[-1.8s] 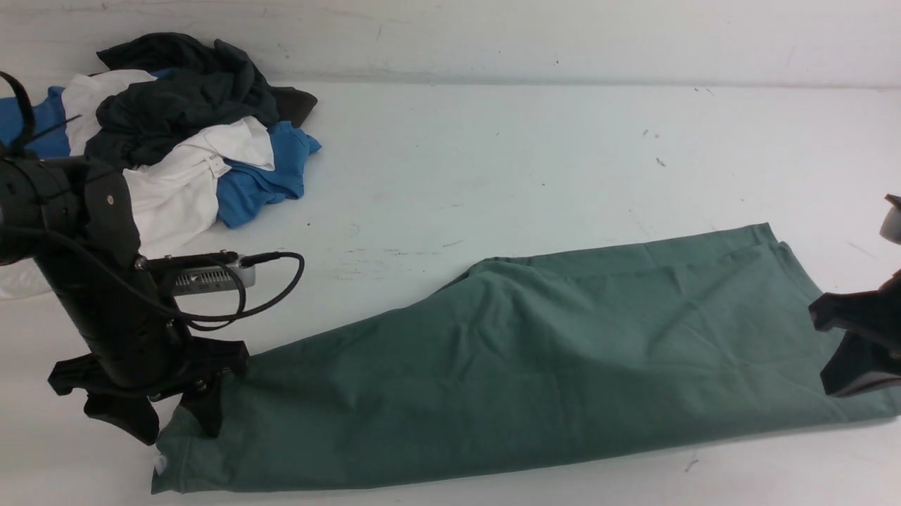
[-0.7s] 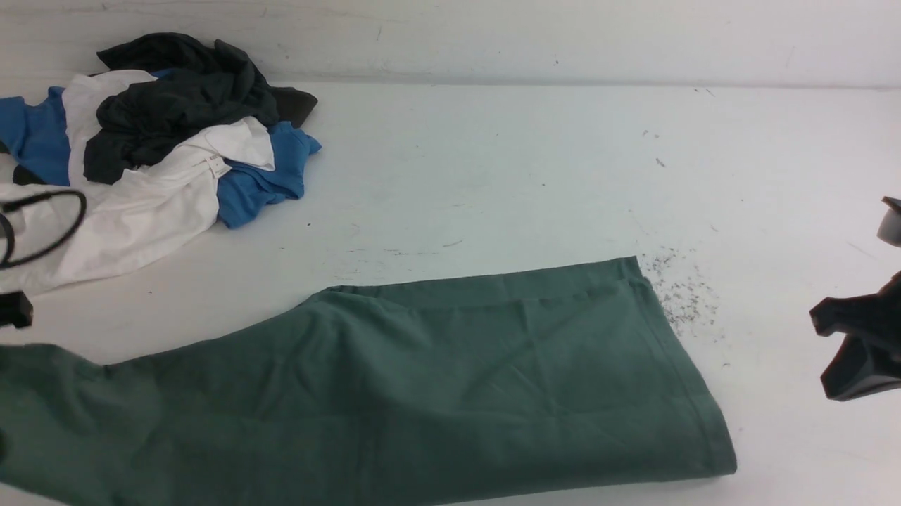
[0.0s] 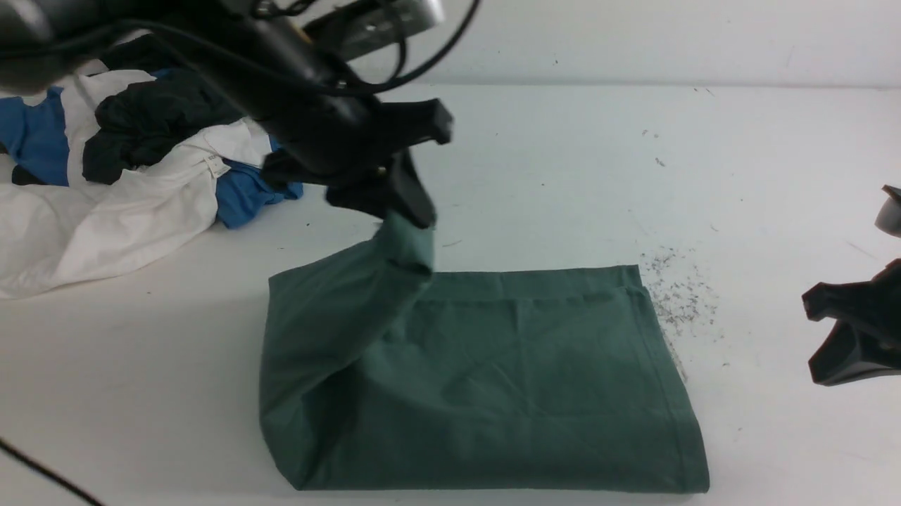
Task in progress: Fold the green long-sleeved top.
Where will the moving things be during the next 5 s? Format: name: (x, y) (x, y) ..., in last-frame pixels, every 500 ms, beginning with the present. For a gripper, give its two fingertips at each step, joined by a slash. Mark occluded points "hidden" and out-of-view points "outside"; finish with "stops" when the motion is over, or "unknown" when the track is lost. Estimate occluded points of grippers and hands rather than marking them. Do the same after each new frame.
green long-sleeved top: (473, 377) (507, 376) (514, 379) stops
robot's left gripper: (418, 224)/(423, 223) (595, 287)/(603, 286) (605, 274)/(644, 269) (478, 18)/(479, 18) (444, 50)/(444, 50) (449, 50)/(449, 50) (449, 50)/(449, 50) (449, 50)/(449, 50) (450, 53)/(450, 53) (453, 77)/(453, 77) (404, 132)/(404, 132)
robot's right gripper: (820, 372)/(820, 372) (819, 371)/(819, 371) (822, 381)/(822, 381) outside outside outside outside outside outside outside outside

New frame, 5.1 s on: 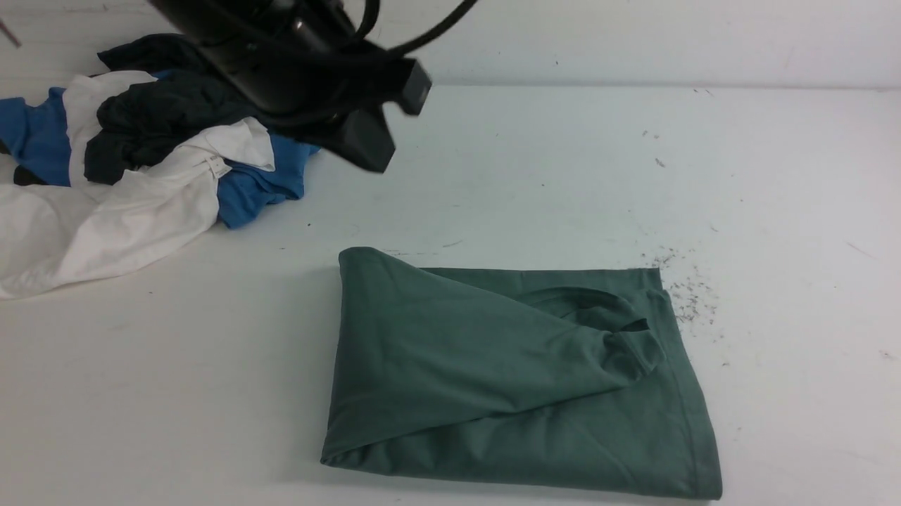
robot's left gripper: (372, 166)/(372, 166) (183, 306)/(183, 306) (80, 470)/(80, 470) outside (39, 357)/(39, 357) (16, 321)/(16, 321) (41, 395)/(41, 395) (31, 493)/(31, 493) (35, 504)/(35, 504) stops

